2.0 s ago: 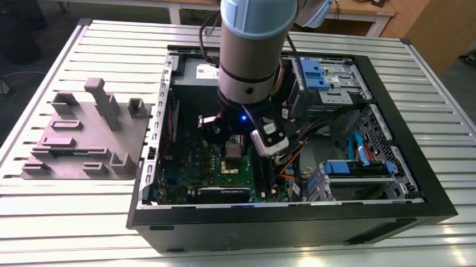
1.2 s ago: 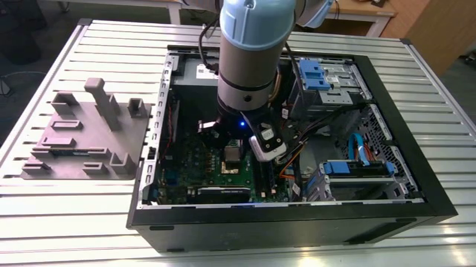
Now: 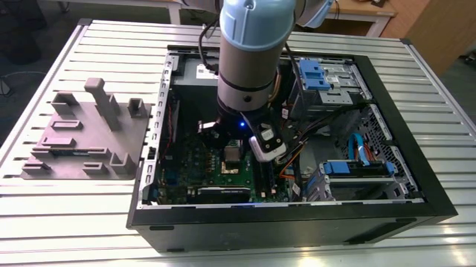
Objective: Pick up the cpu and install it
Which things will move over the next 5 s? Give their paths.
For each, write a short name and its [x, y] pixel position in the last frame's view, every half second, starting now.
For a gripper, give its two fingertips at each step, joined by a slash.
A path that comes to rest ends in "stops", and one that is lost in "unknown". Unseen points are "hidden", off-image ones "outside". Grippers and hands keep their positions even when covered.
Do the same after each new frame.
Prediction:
square silver CPU: [232, 154] [232, 156] [231, 157] [231, 159] [230, 160] [230, 162] stops
gripper: [245, 158]/[227, 158] [244, 159]/[226, 159] [243, 161]/[225, 161] [243, 162]/[225, 163] [243, 163]/[225, 164] [242, 165]/[225, 165] [242, 166]/[224, 166] stops

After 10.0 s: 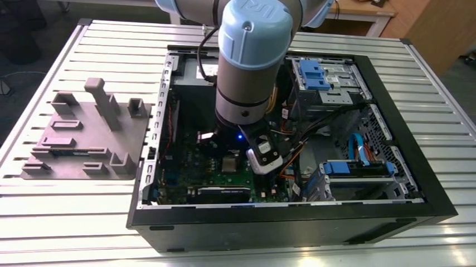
gripper: [243, 167]/[225, 167] [243, 167]/[225, 167] [241, 167]/[227, 167] [239, 167]/[228, 167] [239, 167]/[228, 167] [241, 167]/[226, 167] [241, 167]/[226, 167] [241, 166]/[226, 166] [238, 165]/[230, 165] [234, 164]/[234, 164] [234, 164]/[234, 164]

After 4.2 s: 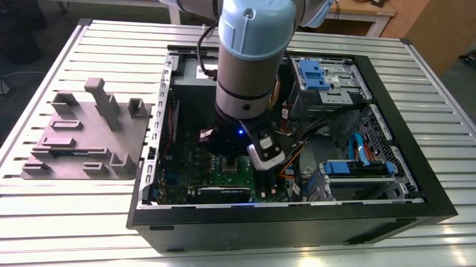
gripper: [237, 164]/[231, 164] [234, 164]/[234, 164] [234, 164]/[234, 164] [234, 164]/[234, 164] [234, 163]/[234, 163] [234, 162]/[234, 162] [235, 158]/[235, 158] [235, 155]/[235, 155] stops

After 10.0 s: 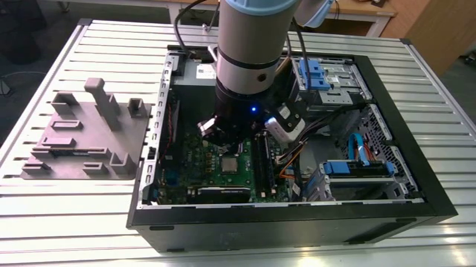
gripper: [235, 153]/[235, 153] [235, 153]/[235, 153] [235, 153]/[235, 153] [235, 153]/[235, 153] [235, 153]/[235, 153] [235, 153]/[235, 153] [235, 153]/[235, 153] [236, 153]/[236, 153] [244, 152]/[244, 152] [247, 146]/[247, 146] [246, 144]/[246, 144]

